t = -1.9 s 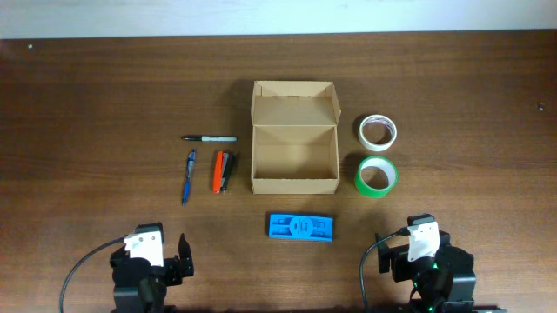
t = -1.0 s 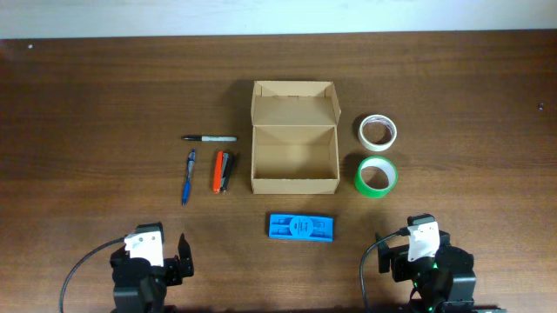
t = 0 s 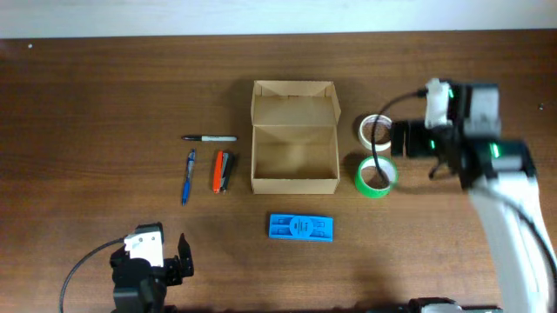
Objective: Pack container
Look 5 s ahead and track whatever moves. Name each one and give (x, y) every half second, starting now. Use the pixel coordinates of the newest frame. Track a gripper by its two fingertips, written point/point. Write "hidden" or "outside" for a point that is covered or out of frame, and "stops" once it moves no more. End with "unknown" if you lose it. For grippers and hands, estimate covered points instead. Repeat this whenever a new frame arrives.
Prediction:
white tape roll: (378, 132) (378, 132) (378, 132) (380, 129) (383, 118) (349, 116) (290, 143) (287, 151) (284, 154) (283, 156) (280, 158)
robot's right gripper: (392, 131)/(438, 128) (389, 122)/(428, 126) (382, 129)/(418, 136) (394, 134)/(400, 137) (400, 130)/(401, 130) (359, 104)/(359, 104) (296, 132)/(296, 132) (290, 135)/(290, 135) (287, 140)/(287, 140) (286, 145)/(286, 144) (285, 145)/(286, 142)

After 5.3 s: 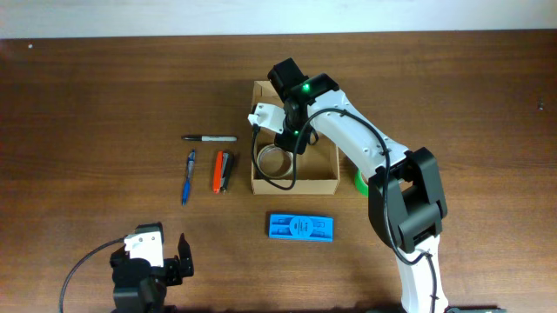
green tape roll: (376, 177) (376, 177) (376, 177) (376, 177) (375, 177) (375, 172) (362, 153) (326, 139) (310, 147) (313, 154) (312, 159)
robot's right gripper: (284, 148)/(286, 139) (287, 154)/(292, 138) (336, 128)/(381, 110) (398, 143)/(442, 154) (377, 179)/(407, 191) (388, 185)/(388, 185) (393, 131)/(393, 131) (329, 121)/(329, 121) (316, 130)/(316, 130) (317, 142)/(317, 142) (317, 143)/(317, 142)

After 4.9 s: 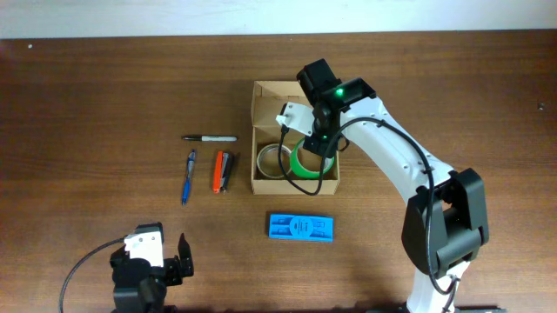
blue whiteboard eraser: (301, 227) (301, 227) (301, 227) (301, 227) (301, 227) (301, 227) (301, 227) (301, 227) (301, 227) (292, 224) (284, 222)
robot's right gripper: (317, 142)/(317, 142) (314, 149)/(318, 137) (309, 157)/(317, 136) (312, 183)/(327, 142) (301, 224)/(309, 184) (304, 249)/(309, 212) (301, 250)/(307, 211) (301, 250)/(306, 212) (301, 245)/(305, 217) (302, 239)/(304, 222) (282, 232)/(286, 215)

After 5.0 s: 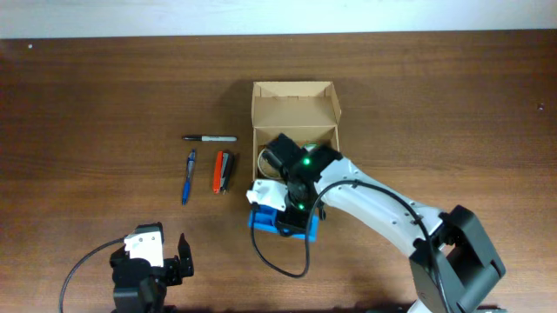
blue whiteboard eraser: (284, 222) (286, 180) (303, 144) (299, 140) (295, 142) (293, 144) stops
robot's right gripper: (282, 232)/(286, 215) (283, 185)/(285, 165) (303, 151)/(306, 132) (298, 153)/(299, 135) (294, 151)/(294, 134) (292, 157)/(292, 127) (296, 153)/(298, 125) (304, 151)/(309, 123) (288, 151)/(293, 120) (230, 170)/(257, 130) (290, 183)/(330, 137)

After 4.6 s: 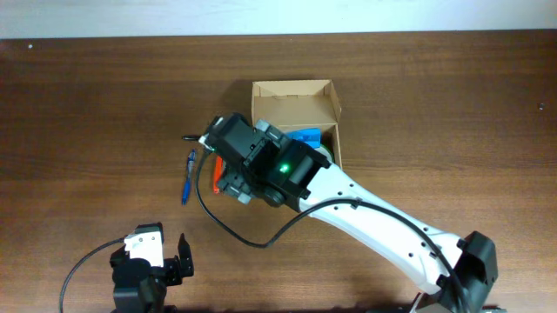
robot's left gripper: (136, 242)/(182, 237) (136, 242)/(182, 237) (136, 242)/(182, 237) (136, 242)/(182, 237) (136, 242)/(183, 237) (151, 200)/(198, 203) (176, 131)/(218, 134) (200, 159)/(238, 163) (198, 171)/(236, 173) (200, 174)/(236, 176) (212, 179)/(234, 182)
robot's right gripper: (234, 178)/(261, 139) (323, 193)/(368, 148) (389, 238)/(439, 206) stops

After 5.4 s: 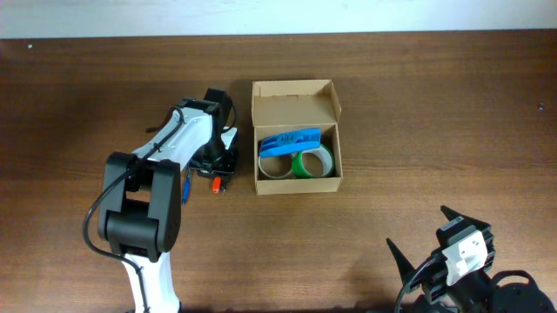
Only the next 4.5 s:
orange and black stapler: (223, 171) (222, 156) (259, 134) (292, 134) (301, 143) (303, 151) (304, 156) hidden hidden hidden
robot's left gripper: (218, 180)/(228, 181) (218, 162)/(228, 163) (257, 135)/(268, 134) (288, 137)/(297, 131) (303, 153)/(309, 144) (295, 156)/(300, 146) (288, 164)/(294, 155) (287, 168)/(294, 156) (288, 167)/(296, 153) (287, 170)/(298, 150)

